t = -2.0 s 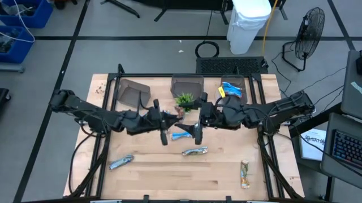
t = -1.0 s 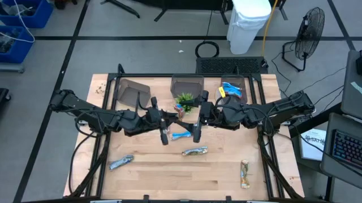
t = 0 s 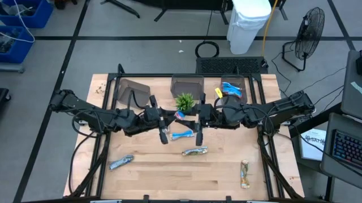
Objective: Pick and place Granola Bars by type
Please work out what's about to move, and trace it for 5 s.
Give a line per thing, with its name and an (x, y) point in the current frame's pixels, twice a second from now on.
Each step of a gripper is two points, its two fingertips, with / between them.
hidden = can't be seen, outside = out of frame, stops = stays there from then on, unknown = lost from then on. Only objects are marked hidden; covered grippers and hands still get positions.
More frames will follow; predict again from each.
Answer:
brown and pink granola bar: (179, 116) (180, 116) (180, 116) (193, 103) (211, 86) (225, 74) (229, 75) (228, 79) (230, 89) (232, 95) (232, 97)
robot's left gripper: (181, 111)/(182, 113) (182, 117)/(183, 121) (180, 114)/(182, 127) (164, 109)/(166, 125) (159, 110)/(160, 126) stops
robot's right gripper: (176, 120)/(176, 114) (176, 117)/(176, 116) (176, 114)/(176, 113) (186, 106)/(186, 106) (211, 79)/(211, 79) (224, 71)/(224, 71) (228, 74)/(228, 74) (225, 77)/(225, 77) (227, 91)/(227, 91) (227, 98)/(227, 98) (228, 99)/(229, 97)

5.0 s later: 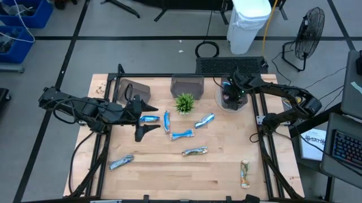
robot's left gripper: (159, 110)/(161, 125) (159, 110)/(161, 125) (159, 110)/(161, 125) (159, 111)/(161, 126) (159, 115)/(160, 130) (157, 116)/(158, 130) (157, 117)/(158, 131) (157, 120)/(157, 135) stops
robot's right gripper: (228, 99)/(229, 97) (227, 93)/(229, 87) (229, 78)/(236, 70) (230, 96)/(239, 92) (229, 117)/(238, 116) (236, 140)/(246, 139) (233, 162)/(244, 161) (227, 164)/(237, 161) (232, 167)/(243, 165) (239, 169)/(248, 167) (240, 171)/(248, 169)

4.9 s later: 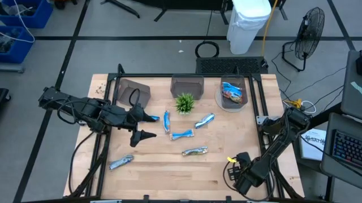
blue and tan granola bar: hidden hidden hidden hidden hidden (221, 97) (202, 93) (183, 89) (172, 87) stops
robot's left gripper: (156, 121)/(157, 135) (156, 121)/(157, 135) (156, 121)/(157, 135) (156, 120)/(157, 134) (158, 117)/(159, 130) (161, 106)/(163, 119) (164, 84)/(167, 97) (165, 85)/(166, 98) (173, 90)/(174, 103) (177, 90)/(177, 103) (177, 91)/(177, 98)
robot's right gripper: (240, 170)/(249, 169) (242, 170)/(247, 169) (244, 170)/(245, 170) (247, 150)/(247, 150) (241, 125)/(241, 125) (219, 95)/(219, 95) (191, 82)/(191, 82) (173, 86)/(173, 86) (170, 85)/(170, 85) stops

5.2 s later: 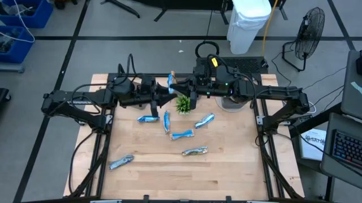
blue and tan granola bar: (172, 86) (171, 86) (168, 81) (160, 75) (140, 78) (136, 89) (138, 91) (140, 93) (141, 95) stops
robot's left gripper: (176, 90)/(177, 94) (177, 91)/(177, 92) (176, 88)/(176, 89) (163, 79)/(163, 80) (140, 83)/(140, 83) (135, 94)/(135, 94) (136, 99)/(137, 99) (137, 99)/(138, 100) (140, 102)/(141, 102) (138, 101)/(142, 103) (138, 102)/(145, 104)
robot's right gripper: (171, 85)/(171, 85) (171, 88)/(171, 84) (180, 77)/(183, 66) (184, 83)/(187, 72) (183, 97)/(185, 86) (182, 105)/(183, 93) stops

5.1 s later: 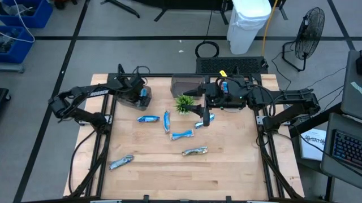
robot's left gripper: (138, 101)/(146, 104) (140, 86)/(147, 89) (142, 70)/(143, 79) (154, 93)/(152, 104) (172, 114)/(171, 124) (179, 130)/(179, 141) (184, 135)/(186, 145) (187, 141)/(188, 151) (188, 146)/(190, 155) (190, 150)/(191, 159) (190, 152)/(191, 158)
robot's right gripper: (182, 105)/(183, 94) (182, 105)/(183, 94) (182, 105)/(183, 94) (186, 111)/(187, 100) (194, 115)/(195, 105) (205, 117)/(205, 106) (205, 115)/(205, 105) (206, 112)/(206, 102) stops

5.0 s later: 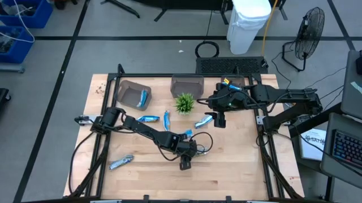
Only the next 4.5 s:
silver-blue and green granola bar: (195, 152) (195, 155) (186, 143) (178, 120) (167, 88) (144, 58) (136, 67) (136, 76) (136, 86) (137, 95)
robot's left gripper: (190, 152)/(191, 158) (190, 156)/(190, 157) (184, 145)/(184, 146) (173, 122)/(173, 122) (162, 92)/(162, 93) (142, 65)/(142, 65) (135, 73)/(136, 73) (135, 89)/(136, 89) (136, 98)/(136, 98) (137, 100)/(139, 100)
robot's right gripper: (205, 112)/(206, 102) (205, 112)/(206, 102) (202, 111)/(203, 101) (195, 108)/(196, 97) stops

